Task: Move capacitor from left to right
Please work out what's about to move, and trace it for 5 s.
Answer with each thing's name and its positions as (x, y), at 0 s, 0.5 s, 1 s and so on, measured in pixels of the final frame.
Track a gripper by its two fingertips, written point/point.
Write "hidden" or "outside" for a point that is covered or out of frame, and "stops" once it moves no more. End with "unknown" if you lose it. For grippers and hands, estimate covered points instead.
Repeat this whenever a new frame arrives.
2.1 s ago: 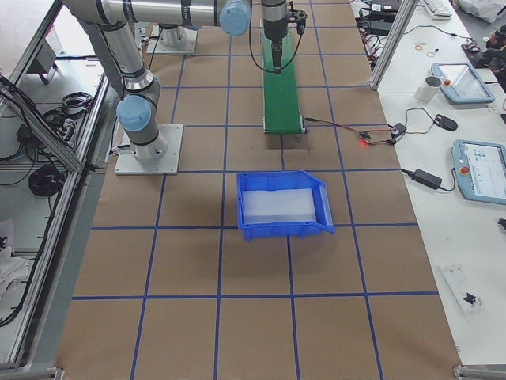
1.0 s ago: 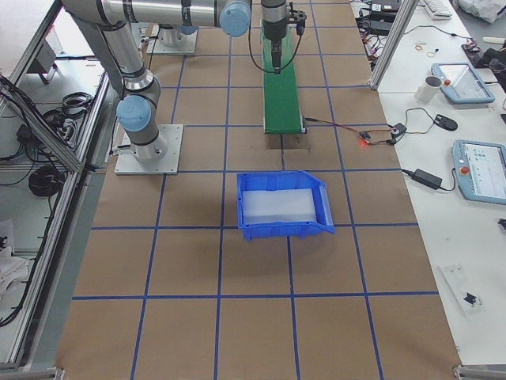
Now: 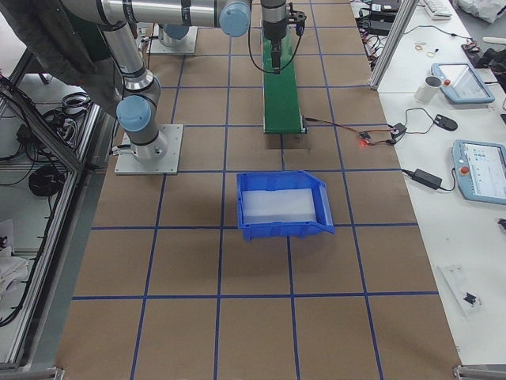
robot's left gripper: outside/(265, 1) (272, 12)/(270, 15) (273, 22)/(272, 26) (275, 26)/(274, 29) (274, 26)/(274, 29) (274, 26)/(274, 30) (275, 23)/(275, 30) outside/(294, 5) outside outside outside
robot's right gripper: (278, 59)/(277, 74) (277, 60)/(277, 75) (277, 60)/(277, 75) (277, 60)/(277, 75) (277, 60)/(277, 75) (277, 60)/(277, 75) (277, 60)/(277, 75) (277, 60)/(277, 75) (276, 63)/(277, 78) (272, 70)/(273, 86) (270, 76)/(271, 93)

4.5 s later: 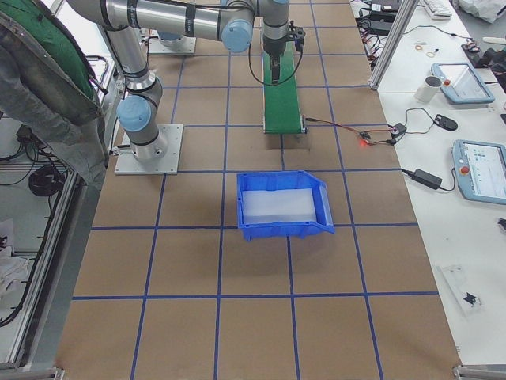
robot's right gripper: (272, 69)/(274, 86) (270, 76)/(270, 93) (277, 82)/(277, 99) (278, 85)/(278, 101) (279, 86)/(279, 102) (277, 85)/(277, 101) (276, 85)/(276, 101) (276, 85)/(276, 101) (276, 87)/(275, 102) (278, 89)/(278, 104) (280, 92)/(280, 106)

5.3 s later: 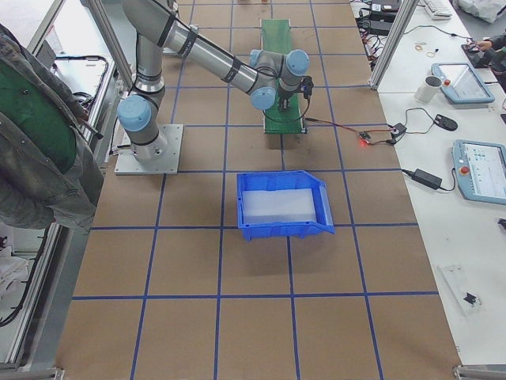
small dark capacitor: (283, 108) (288, 107) (292, 108) (294, 116) (285, 142) (282, 163) (283, 182) (283, 202) (281, 202) (278, 199) (276, 196)
robot's right gripper: (280, 97)/(280, 110) (282, 102)/(283, 109) (289, 101)/(290, 107) (291, 114)/(293, 121) (279, 146)/(281, 154) (270, 172)/(272, 180) (273, 191)/(275, 200) (276, 197)/(279, 206) (280, 196)/(282, 205) (285, 193)/(288, 207) (286, 176)/(289, 195)

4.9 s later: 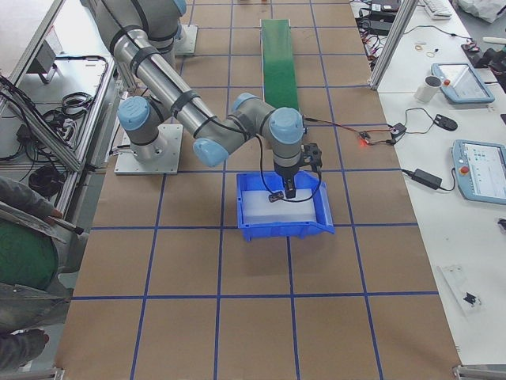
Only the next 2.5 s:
robot's right gripper: (286, 179)/(290, 197) (279, 146)/(281, 169) (283, 100)/(283, 121) (284, 72)/(283, 91) (281, 55)/(279, 73) (277, 52)/(275, 68)

